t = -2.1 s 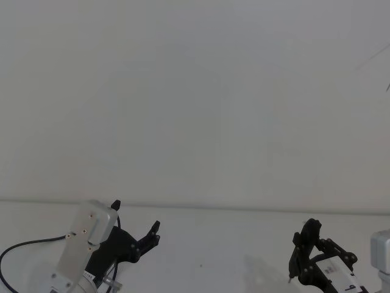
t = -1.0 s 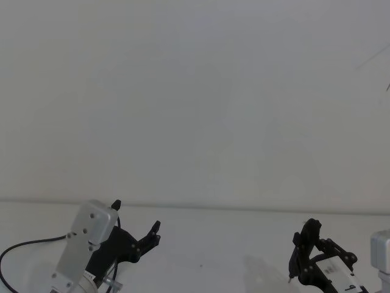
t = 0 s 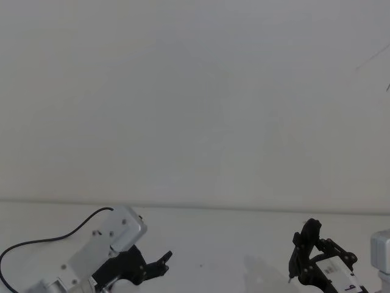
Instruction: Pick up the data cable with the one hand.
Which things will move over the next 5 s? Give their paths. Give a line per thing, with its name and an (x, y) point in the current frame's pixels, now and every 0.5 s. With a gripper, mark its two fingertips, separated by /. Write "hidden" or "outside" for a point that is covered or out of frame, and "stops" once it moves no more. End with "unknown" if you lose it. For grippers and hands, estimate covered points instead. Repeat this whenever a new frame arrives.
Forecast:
black electric screwdriver: (303, 248) (303, 248) (303, 248) (303, 248) (303, 248) (303, 248) (303, 248) (303, 248) (303, 248) (303, 248) (305, 239)
robot's left gripper: (138, 220)/(167, 255) (148, 233)/(168, 276) (162, 254)/outside (164, 265)/outside (168, 274)/outside (170, 281)/outside (170, 282)/outside (173, 289)/outside outside outside outside

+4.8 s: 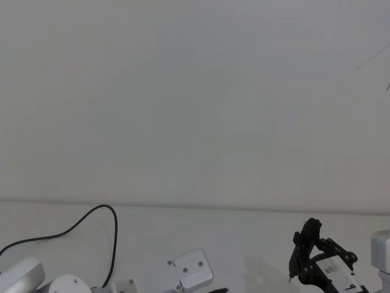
black data cable: (82, 250) (90, 249) (98, 247) (107, 245) (112, 244) stops
black electric screwdriver: (303, 247) (307, 228) (314, 212) (313, 209) (308, 207) (308, 202) (307, 200) (304, 200) (305, 201) (309, 201) (311, 202)
robot's left gripper: outside (182, 289)/(184, 292) (188, 278)/(189, 281) (194, 264)/(196, 268) (200, 257)/(202, 260) (202, 255)/(203, 259) stops
robot's right gripper: (293, 240)/(305, 237) (297, 221)/(309, 218) (304, 201)/(315, 200) (304, 198)/(315, 197) (298, 196)/(309, 196) (300, 191)/(310, 191) (300, 188)/(311, 188) (293, 190)/(304, 190) (294, 191)/(305, 191) (300, 191)/(310, 191) (300, 192)/(311, 191)

